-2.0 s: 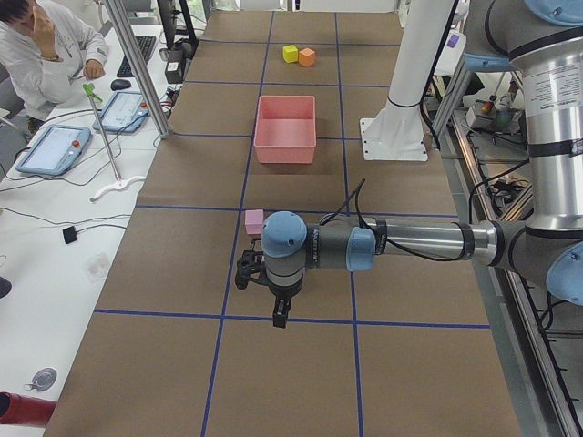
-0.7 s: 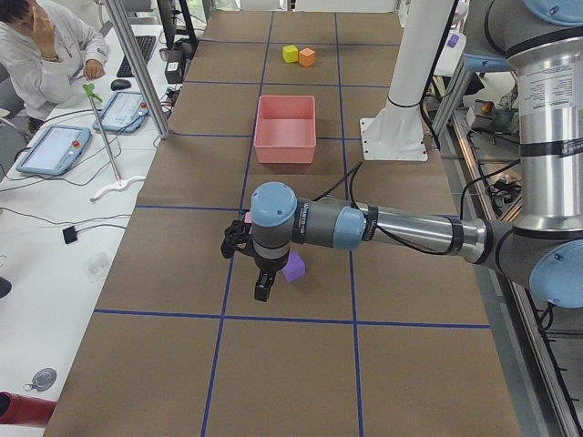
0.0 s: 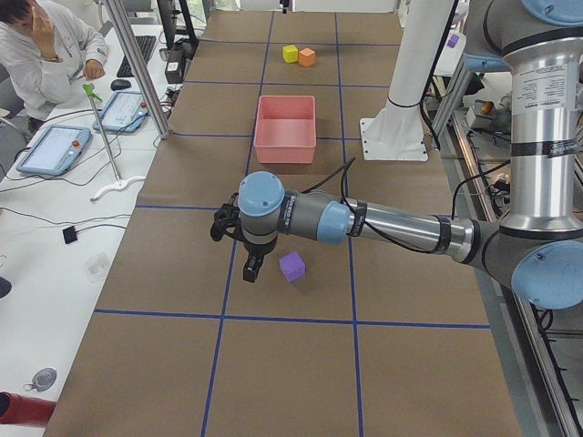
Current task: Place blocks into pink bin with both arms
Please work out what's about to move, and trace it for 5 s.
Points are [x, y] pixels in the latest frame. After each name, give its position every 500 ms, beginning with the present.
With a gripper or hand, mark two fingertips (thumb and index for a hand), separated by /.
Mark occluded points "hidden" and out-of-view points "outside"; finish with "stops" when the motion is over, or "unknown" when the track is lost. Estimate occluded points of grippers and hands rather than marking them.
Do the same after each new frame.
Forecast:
pink block: hidden hidden hidden [254, 221] [254, 221] [254, 216] [255, 202] [265, 167] [275, 132] hidden hidden
robot's left gripper: [253, 275]/[265, 245] [252, 245]/[262, 218] [259, 223]/[263, 199] [253, 223]/[254, 202] [254, 232]/[256, 211] [255, 230]/[257, 212] [255, 210]/[257, 197] [254, 167]/[254, 154] [275, 132]/[275, 120] [286, 132]/[286, 116] [281, 132]/[283, 116]
robot's right gripper: [285, 13]/[282, 4] [277, 24]/[273, 15] [277, 30]/[273, 21] stops

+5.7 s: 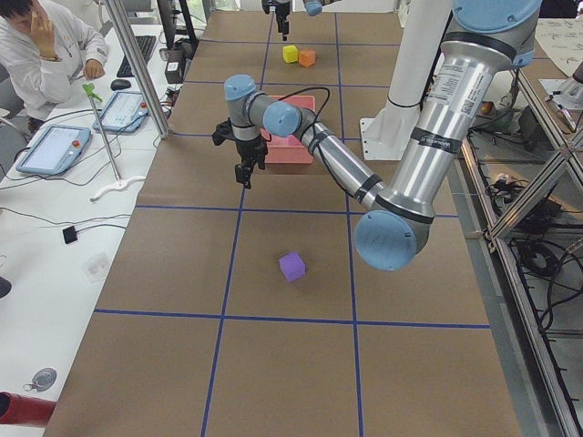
yellow block: [290, 54] [290, 54] [290, 54] [290, 54] [285, 55] [274, 53] [279, 70] [284, 89] [287, 101] [288, 111] [288, 115]
robot's left gripper: [249, 187]/[262, 170] [237, 219]/[255, 201] [237, 221]/[255, 202] [238, 219]/[256, 200] [236, 231]/[253, 210] [235, 263]/[250, 239] [235, 265]/[249, 240] [234, 268]/[248, 243] [234, 266]/[249, 241] [247, 255]/[259, 229] [265, 269]/[280, 246]
robot's right gripper: [285, 40]/[281, 32] [288, 44]/[285, 36] [291, 52]/[287, 44] [293, 57]/[289, 49] [290, 59]/[287, 54] [276, 57]/[274, 51] [277, 73]/[277, 68] [286, 96]/[287, 89] [288, 101]/[289, 90] [278, 90]/[280, 80] [270, 73]/[270, 63]

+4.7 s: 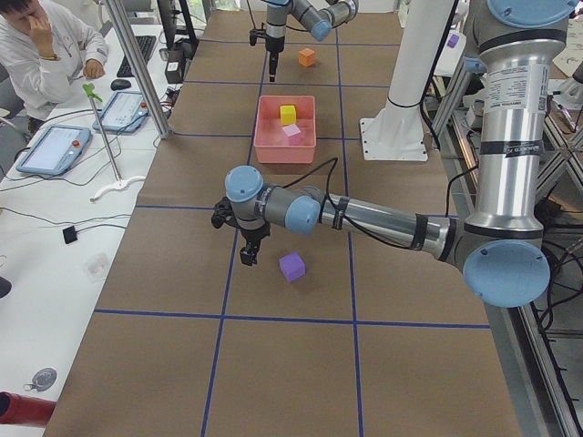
purple block: [291, 267] [291, 267] [291, 267] [291, 267] [291, 268] [290, 263] [284, 226] [280, 186] [285, 146] [287, 145] hidden
hand on the right: [85, 72]/[89, 77] [85, 72]/[89, 77] [85, 71]/[89, 77] [84, 66]/[88, 72] [83, 62]/[87, 66] [80, 54]/[83, 58] [65, 31]/[64, 29] [55, 15]/[50, 9] [59, 14]/[54, 10] [64, 11]/[60, 4] [65, 10]/[61, 2]
robot's left gripper: [253, 261]/[266, 236] [273, 271]/[289, 250] [286, 273]/[305, 256] [285, 273]/[305, 258] [277, 275]/[297, 260] [284, 274]/[298, 263] [284, 249]/[296, 238] [270, 190]/[277, 176] [280, 146]/[283, 133] [288, 132]/[290, 118] [286, 139]/[289, 121]
robot's right gripper: [273, 83]/[275, 73] [269, 68]/[269, 58] [271, 60]/[269, 50] [271, 58]/[269, 48] [271, 58]/[270, 49] [271, 58]/[270, 49] [271, 58]/[270, 49] [275, 53]/[271, 43] [284, 45]/[279, 37] [292, 44]/[287, 36] [298, 42]/[292, 35]

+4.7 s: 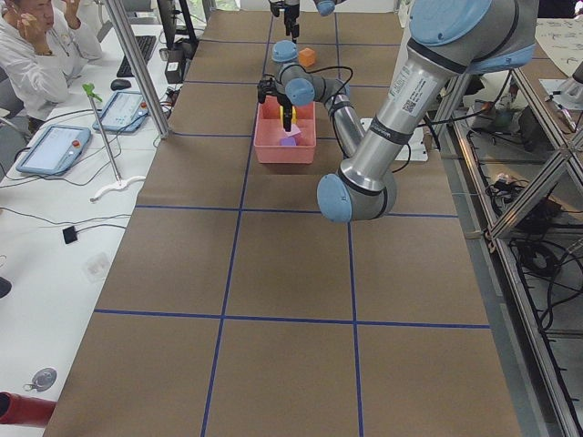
orange block: [307, 57] [307, 57] [307, 57] [307, 57] [307, 57] [305, 58] [295, 62] [285, 66] [285, 79] [287, 96] [286, 114]
hand on the left: [18, 28]/[22, 16] [21, 28]/[25, 17] [24, 28]/[27, 17] [27, 27]/[30, 17] [35, 28]/[39, 17] [42, 29]/[46, 17] stops
hand on the right: [66, 9]/[63, 1] [64, 10]/[60, 3] [62, 12]/[57, 5] [60, 13]/[55, 6] [61, 18]/[58, 9] [61, 22]/[60, 12] [60, 22]/[58, 12] [59, 22]/[55, 12] [58, 21]/[53, 11] [57, 20]/[51, 10] [62, 29]/[59, 21]
robot's left gripper: [288, 132]/[290, 114] [280, 157]/[288, 139] [259, 209]/[276, 191] [257, 218]/[275, 200] [257, 218]/[275, 200] [257, 219]/[275, 200] [257, 219]/[275, 200] [256, 228]/[271, 208] [241, 258]/[253, 234] [238, 268]/[249, 243] [238, 270]/[250, 245]
robot's right gripper: [295, 43]/[289, 35] [301, 42]/[293, 35] [306, 48]/[297, 41] [310, 52]/[301, 45] [313, 56]/[304, 49] [313, 60]/[304, 54] [304, 65]/[299, 61] [288, 72]/[285, 68] [285, 76]/[285, 71] [289, 100]/[290, 92] [286, 101]/[287, 90]

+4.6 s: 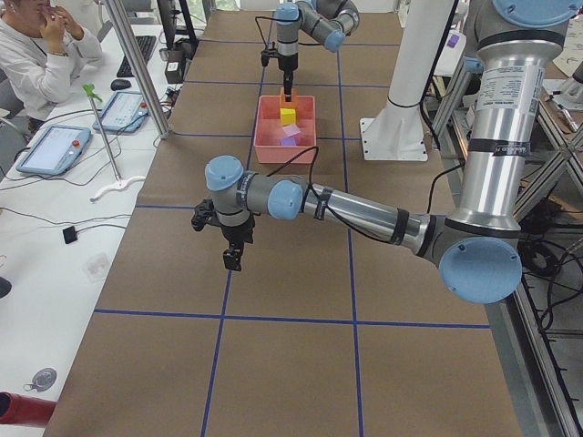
orange block: [288, 98] [286, 117] [285, 123] stops
hand on the left: [41, 26]/[44, 14] [40, 29]/[42, 17] [39, 30]/[42, 18] [38, 30]/[43, 19] [35, 29]/[38, 18] [42, 27]/[46, 15] [42, 27]/[46, 16] [40, 28]/[44, 17] [38, 29]/[42, 19] [36, 30]/[34, 21] [35, 30]/[26, 24]
hand on the right: [56, 20]/[51, 10] [63, 30]/[60, 23] [70, 44]/[70, 42] [77, 60]/[78, 64] [81, 68]/[83, 75] stops
robot's left gripper: [238, 269]/[249, 244] [238, 270]/[250, 245] [241, 284]/[252, 257] [237, 306]/[249, 276] [251, 325]/[262, 292] [266, 314]/[275, 281] stops
robot's right gripper: [289, 102]/[290, 94] [284, 99]/[285, 88] [267, 73]/[267, 64] [260, 42]/[257, 33] [270, 23]/[265, 15] [284, 12]/[280, 4] [296, 5]/outside stops

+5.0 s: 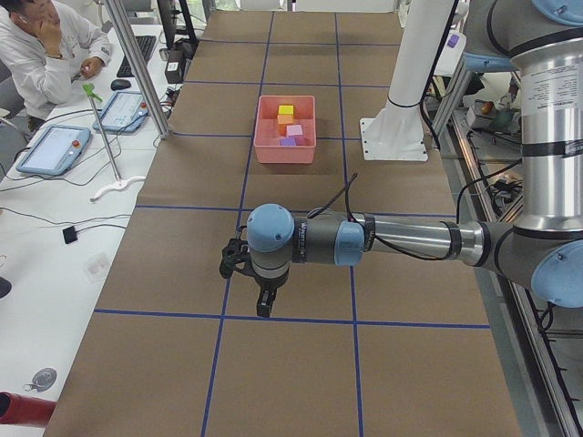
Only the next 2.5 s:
hand on the left: [35, 30]/[25, 24] [36, 29]/[32, 22] [38, 29]/[38, 20] [39, 28]/[41, 19] [37, 29]/[36, 20] [35, 30]/[31, 22]

